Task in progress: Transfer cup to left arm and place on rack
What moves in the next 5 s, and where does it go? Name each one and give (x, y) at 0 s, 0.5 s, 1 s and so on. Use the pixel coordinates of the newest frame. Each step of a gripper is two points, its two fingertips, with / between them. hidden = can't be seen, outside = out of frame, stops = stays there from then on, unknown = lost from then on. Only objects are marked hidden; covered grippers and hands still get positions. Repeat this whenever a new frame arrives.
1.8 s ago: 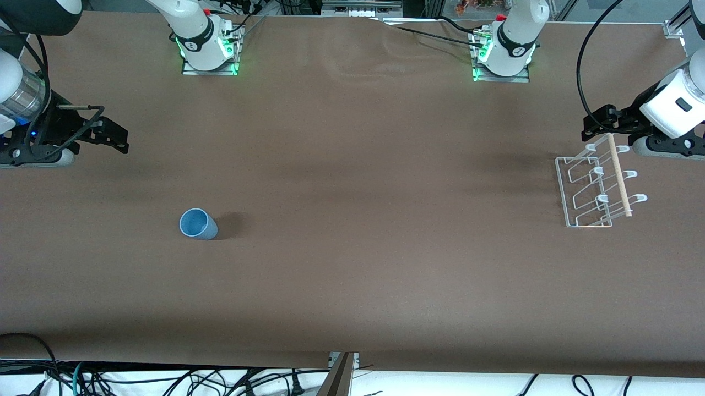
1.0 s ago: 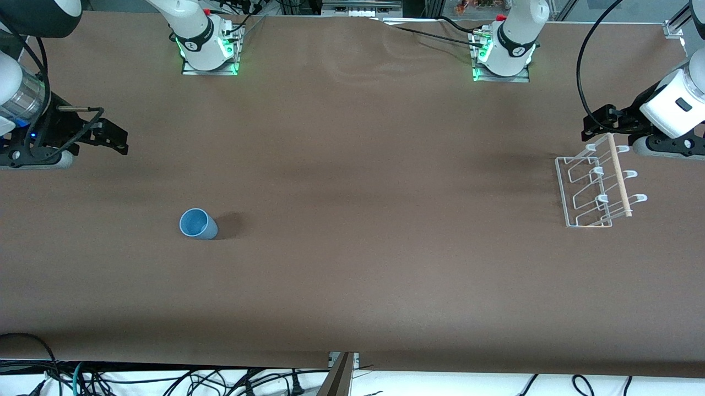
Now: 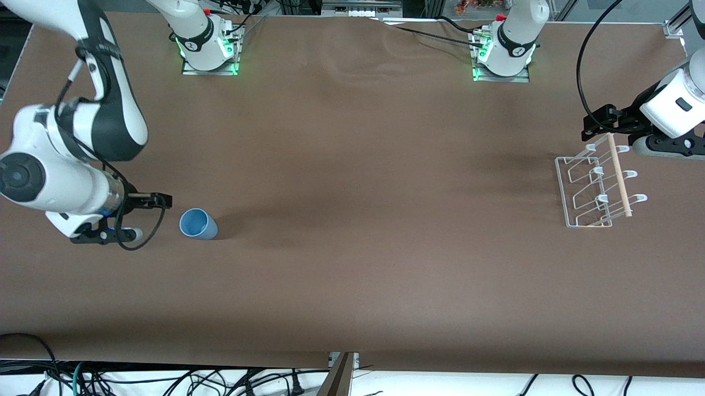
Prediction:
blue plastic cup: (198, 224) (198, 224) (198, 224) (200, 224) (209, 224) (252, 227) (327, 213) (365, 202) (403, 190) (422, 183) (425, 180)
robot's left gripper: (584, 137)/(626, 141) (584, 137)/(626, 141) (584, 136)/(626, 140) (577, 138)/(619, 143) (573, 139)/(615, 144) (570, 140)/(612, 145) (514, 136)/(550, 148) (480, 148)/(505, 174) (468, 165)/(481, 204) (431, 168)/(437, 208) (425, 172)/(428, 203)
robot's right gripper: (130, 205)/(166, 204) (156, 219)/(188, 219) (162, 221)/(193, 221) (178, 222)/(197, 222) (190, 223)/(192, 223) (240, 226)/(242, 226) (322, 210)/(324, 210) (378, 193)/(380, 193) (399, 183)/(400, 184) (414, 174)/(415, 174) (415, 173)/(416, 174)

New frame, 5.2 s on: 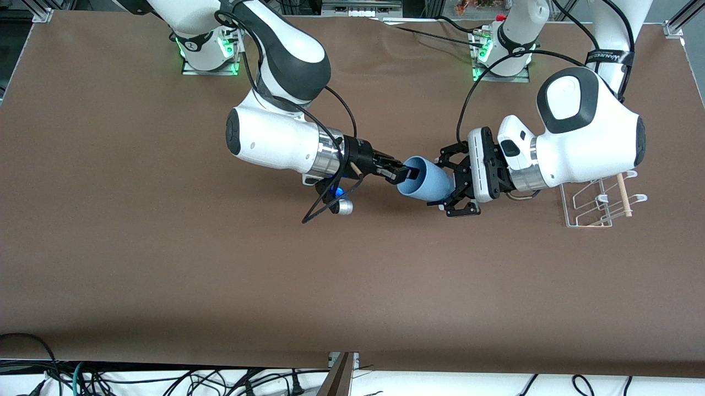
blue plastic cup: (425, 180) (432, 180) (436, 179) hidden hidden (582, 131) (593, 127) (598, 130) (589, 142) (583, 152) (579, 158)
robot's left gripper: (425, 172)/(428, 203) (427, 172)/(430, 203) (445, 166)/(448, 196) (480, 155)/(486, 182) (509, 128)/(525, 150) (567, 129)/(584, 149) (595, 113)/(612, 132) (601, 116)/(617, 134) (597, 120)/(614, 137) (594, 122)/(614, 143) (582, 125)/(613, 140)
robot's right gripper: (415, 172)/(417, 174) (399, 172)/(416, 186) (370, 178)/(390, 197) (310, 194)/(336, 207) (213, 206)/(246, 212) (127, 177)/(168, 177) (79, 156)/(123, 159) stops

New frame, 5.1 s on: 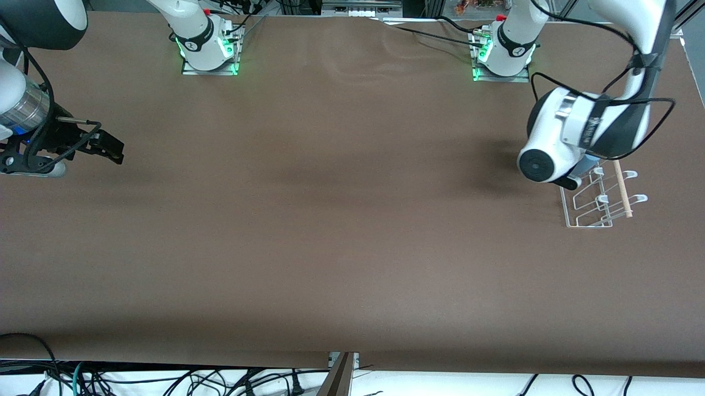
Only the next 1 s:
robot's left gripper: (570, 127)/(604, 139) (537, 144)/(576, 145) (566, 159)/(606, 157)

